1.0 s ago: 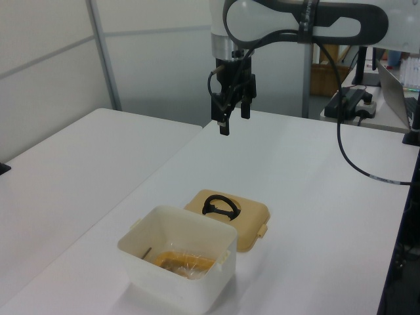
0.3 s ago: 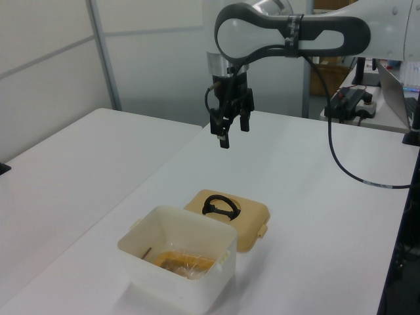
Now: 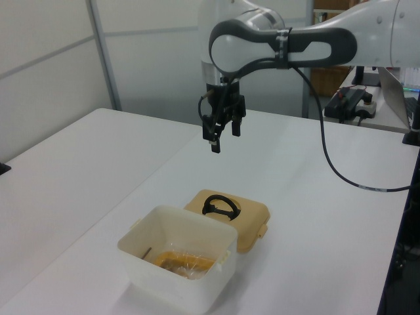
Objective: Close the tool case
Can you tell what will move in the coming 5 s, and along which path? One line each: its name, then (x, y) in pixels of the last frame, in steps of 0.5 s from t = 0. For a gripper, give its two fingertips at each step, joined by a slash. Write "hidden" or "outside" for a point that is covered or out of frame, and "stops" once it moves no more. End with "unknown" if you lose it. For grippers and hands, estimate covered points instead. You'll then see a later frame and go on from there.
tan lid with black handle: (224, 219) (224, 219) (224, 219) (224, 219) (224, 219) (224, 219) (223, 220) (222, 219) (227, 197) (236, 175) (222, 194)
gripper: (236, 136)/(217, 152) (231, 154)/(215, 172) (232, 173)/(218, 191) (231, 181)/(217, 199) (228, 186)/(214, 203) (226, 193)/(216, 206) (222, 199)/(219, 204) (219, 199)/(217, 202) (224, 174)/(223, 176) (241, 145)/(239, 147) (222, 164)/(220, 166)

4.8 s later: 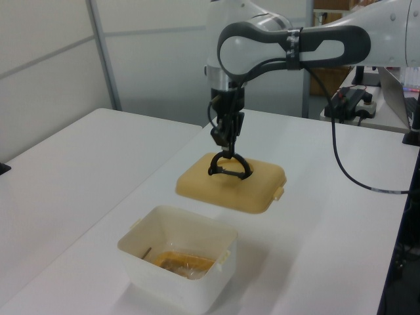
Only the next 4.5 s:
tan lid with black handle: (231, 183) (205, 212) (185, 230) (179, 234) (178, 238) stops
gripper: (230, 155)/(228, 157) (204, 179)/(201, 181) (186, 202)/(183, 204) (175, 209)/(172, 211) (176, 208)/(168, 215) (181, 186)/(159, 204) (233, 135)/(211, 151) (259, 114)/(236, 128) stops

